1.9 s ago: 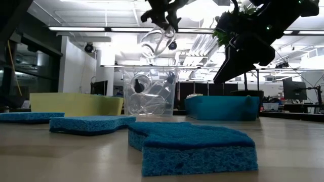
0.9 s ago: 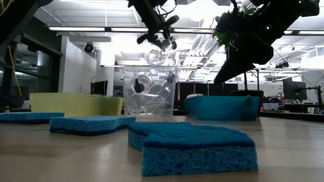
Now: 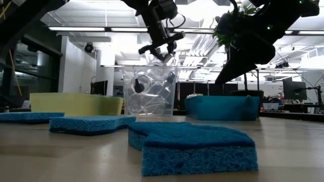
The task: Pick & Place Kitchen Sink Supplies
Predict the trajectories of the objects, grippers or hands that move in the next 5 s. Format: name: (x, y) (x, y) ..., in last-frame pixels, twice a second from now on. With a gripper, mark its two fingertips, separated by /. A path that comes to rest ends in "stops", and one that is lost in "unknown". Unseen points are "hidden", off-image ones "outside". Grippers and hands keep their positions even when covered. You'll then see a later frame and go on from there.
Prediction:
clear plastic cup: (158, 64) (160, 87) (162, 89) stops
robot's left gripper: (164, 65)/(171, 63) (163, 66)/(172, 63) (155, 57)/(165, 54) (127, 34)/(135, 34) (128, 16)/(134, 13) (114, 41)/(116, 39) (91, 79)/(91, 75) (66, 92)/(75, 92) (53, 95)/(63, 94) (39, 112)/(48, 115) (39, 118)/(44, 121)

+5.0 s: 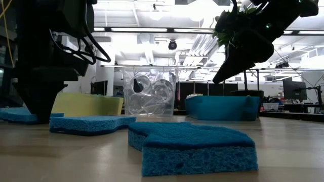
blue sponge: (30, 116) (39, 111) (48, 106) (82, 81) (96, 40) (86, 43) (75, 47) (79, 60) (87, 67) (90, 80) (91, 95)
robot's left gripper: (39, 118)/(44, 121) (41, 119)/(43, 120) (57, 112)/(58, 112) (89, 83)/(89, 83) (104, 38)/(104, 38) (97, 37)/(97, 37) (86, 40)/(86, 40) (90, 57)/(90, 57) (97, 64)/(97, 64) (101, 78)/(101, 78) (99, 93)/(99, 93)
robot's right gripper: (214, 82)/(214, 81) (214, 82)/(214, 81) (214, 82)/(214, 81) (214, 82)/(214, 81) (213, 82)/(213, 80) (211, 80)/(211, 78) (208, 77)/(209, 77) (207, 77)/(208, 76) (212, 86)/(212, 84) stops

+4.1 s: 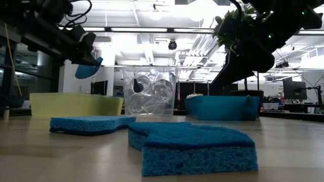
blue sponge: (89, 68) (90, 83) (92, 98) (91, 101) (91, 101) hidden hidden hidden hidden hidden hidden
robot's left gripper: (98, 65)/(98, 65) (102, 80)/(102, 80) (98, 95)/(98, 95) (96, 96)/(96, 96) (98, 94)/(98, 94) (97, 96)/(102, 91) (105, 87)/(110, 81) (107, 70)/(110, 62) (98, 59)/(98, 49) (78, 47)/(73, 32) (33, 57)/(27, 39)

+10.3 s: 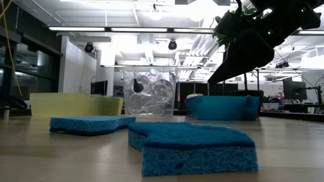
dish brush with blue bristles: hidden hidden (10, 26) (60, 27) (110, 33) (118, 40) (119, 50) (124, 61) (126, 64) (128, 65) (131, 67)
robot's left gripper: outside outside (8, 40)/outside (88, 23)/(88, 23) (127, 33)/(127, 34) (126, 46)/(126, 46) (114, 59)/(114, 59) (124, 71)/(125, 71) stops
robot's right gripper: (209, 83)/(209, 82) (208, 81)/(207, 81) (203, 59)/(197, 66) (187, 20)/(178, 32) (169, 6)/(165, 17) (170, 14)/(164, 25) (203, 26)/(196, 32) (195, 28)/(184, 30) (182, 57)/(173, 51) (179, 51)/(176, 49) (180, 52)/(177, 49)

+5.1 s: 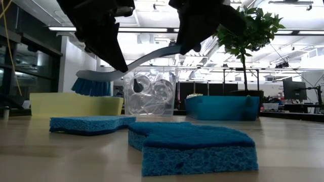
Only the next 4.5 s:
dish brush with blue bristles: (132, 68) (162, 85) (191, 77) (207, 77) (221, 79) (235, 81) (233, 86) (227, 93) (229, 96) (223, 95)
teal bin: (222, 108) (222, 108) (222, 108) (222, 108) (222, 108) (222, 108) (222, 108) (222, 108) (220, 108) (215, 108)
robot's left gripper: (124, 71)/(125, 70) (126, 56)/(128, 55) (119, 46)/(120, 45) (118, 40)/(120, 39) stops
robot's right gripper: (181, 53)/(178, 50) (205, 62)/(202, 60) (227, 54)/(225, 52) (275, 45)/(272, 43) (284, 59)/(285, 57) (272, 73)/(275, 71) (253, 78)/(255, 76) (247, 88)/(250, 87) (243, 93)/(245, 92) (236, 91)/(239, 91)

